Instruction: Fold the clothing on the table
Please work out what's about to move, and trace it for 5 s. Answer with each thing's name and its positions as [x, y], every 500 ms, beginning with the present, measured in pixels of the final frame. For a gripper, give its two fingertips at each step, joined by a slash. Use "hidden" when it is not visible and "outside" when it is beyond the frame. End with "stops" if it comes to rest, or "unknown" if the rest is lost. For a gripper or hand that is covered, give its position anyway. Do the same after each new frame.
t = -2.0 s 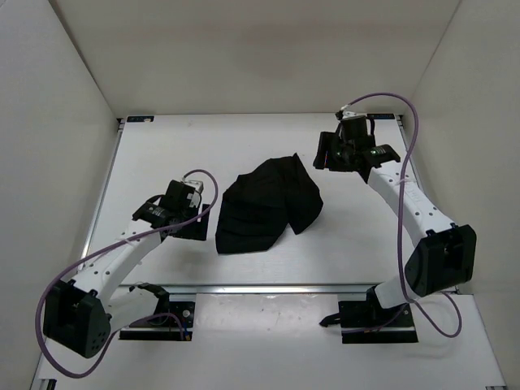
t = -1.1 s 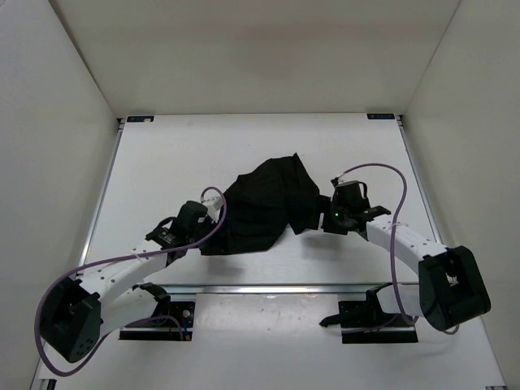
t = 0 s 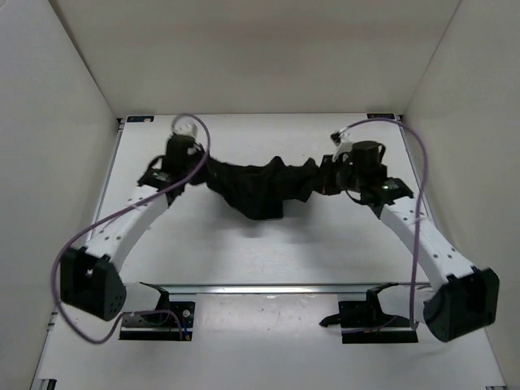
black pleated skirt: [260, 185] [245, 153] [266, 180] [272, 186] [273, 185] [276, 179] [276, 163] [267, 157] [254, 159] [258, 189] [258, 189]
robot's left gripper: [216, 168]/[216, 168] [187, 83]/[188, 83] [203, 195]/[218, 191] [217, 227]/[232, 221] [226, 227]/[239, 220] [229, 190]/[229, 190] [195, 116]/[195, 116] [195, 94]/[195, 94] [201, 229]/[213, 223] [199, 233]/[214, 227] [205, 244]/[218, 239]
robot's right gripper: [307, 185]/[307, 185] [322, 174]/[322, 174] [308, 222]/[308, 222] [305, 220]/[305, 220] [306, 220]/[306, 220] [315, 205]/[315, 205] [337, 146]/[337, 146] [308, 104]/[308, 104] [304, 186]/[309, 190] [311, 218]/[323, 223] [311, 231]/[320, 233]

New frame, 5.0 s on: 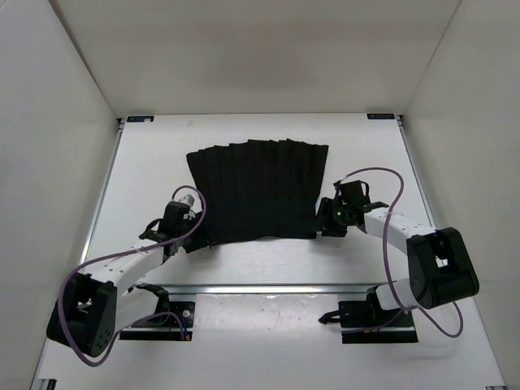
black pleated skirt: [258, 189] [260, 189] [266, 200] [271, 208] [276, 204] [279, 195] [280, 195] [282, 197] [283, 199] [268, 200] [263, 200]
robot's left gripper: [205, 244]/[218, 239] [209, 237]/[209, 237] [207, 230]/[207, 230] [211, 230]/[211, 229] [213, 175]/[225, 169] [204, 203]/[220, 195] [216, 208]/[216, 207] [216, 211]/[216, 211] [238, 222]/[238, 222] stops
robot's right gripper: [311, 231]/[319, 233] [312, 229]/[312, 229] [325, 227]/[325, 227] [332, 236]/[332, 236] [333, 173]/[339, 177] [337, 196]/[350, 205] [332, 213]/[343, 224] [344, 224]/[344, 224] [331, 171]/[331, 171] [253, 196]/[253, 196] [241, 215]/[241, 215]

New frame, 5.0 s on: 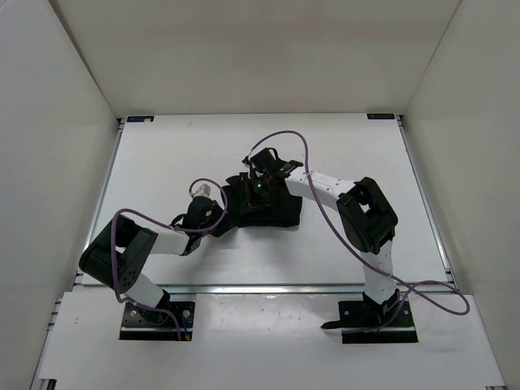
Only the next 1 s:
robot's left gripper: [236, 222]/[236, 222] [228, 226]/[237, 220] [203, 229]/[221, 216]
robot's right gripper: [241, 215]/[241, 215] [229, 209]/[241, 207] [270, 185]/[282, 185]

